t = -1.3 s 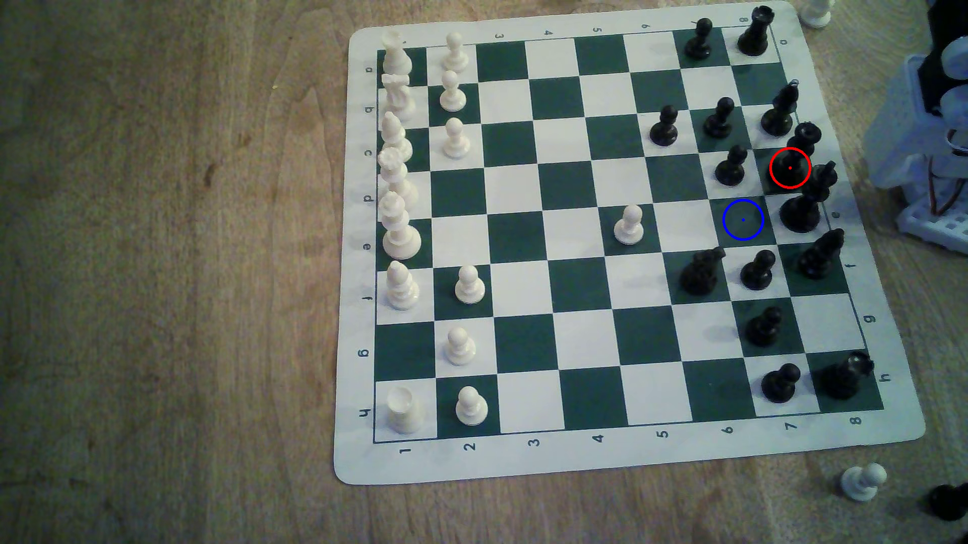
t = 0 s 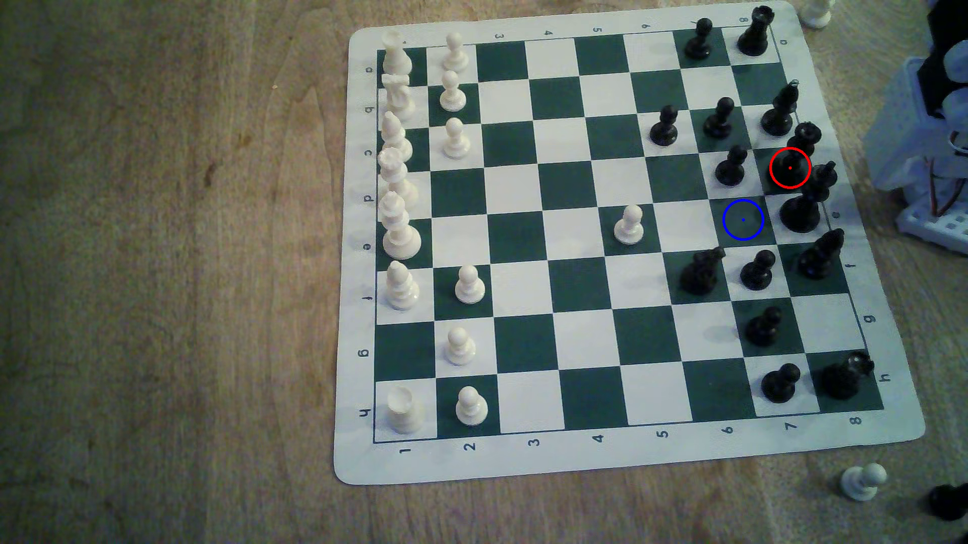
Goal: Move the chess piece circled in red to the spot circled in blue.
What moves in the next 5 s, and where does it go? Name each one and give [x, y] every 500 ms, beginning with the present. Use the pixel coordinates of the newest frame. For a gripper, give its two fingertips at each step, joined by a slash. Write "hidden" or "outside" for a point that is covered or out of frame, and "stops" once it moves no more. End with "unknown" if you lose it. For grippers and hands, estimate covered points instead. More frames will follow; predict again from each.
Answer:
gripper: outside outside outside [807, 72]/[807, 72] [833, 121]/[833, 121] [818, 126]/[822, 140] [789, 119]/[791, 133] [783, 124]/[785, 139] [804, 133]/[806, 149] [797, 141]/[799, 157] [798, 144]/[799, 153]

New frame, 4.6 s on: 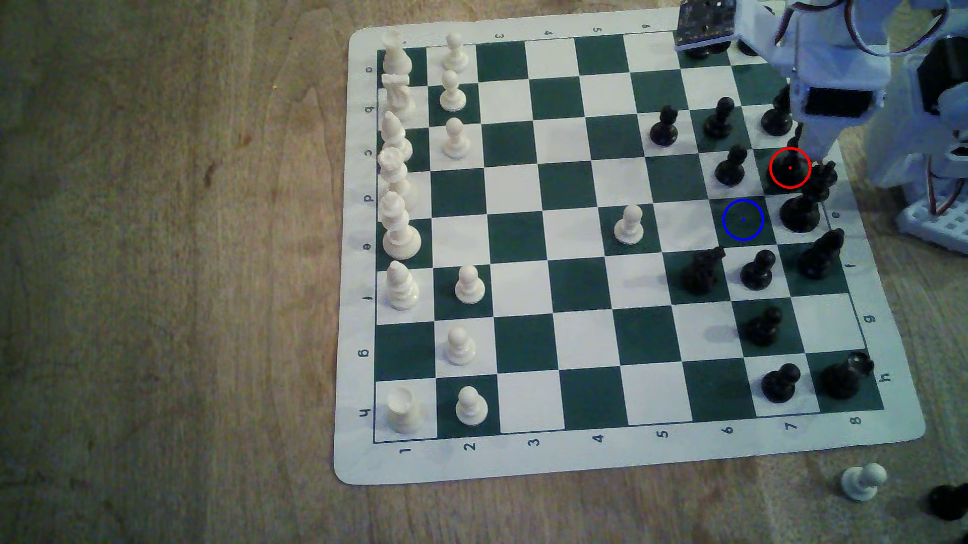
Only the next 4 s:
black chess queen: [794, 157] [794, 157] [788, 119] [774, 149] [761, 178] [747, 207] stops
gripper: [797, 142]/[800, 157] [798, 144]/[799, 153] [797, 116]/[798, 124] [791, 118]/[793, 127] [766, 165]/[769, 174] [756, 193]/[759, 202] [756, 199]/[758, 208] [753, 200]/[756, 209] [753, 200]/[760, 228]

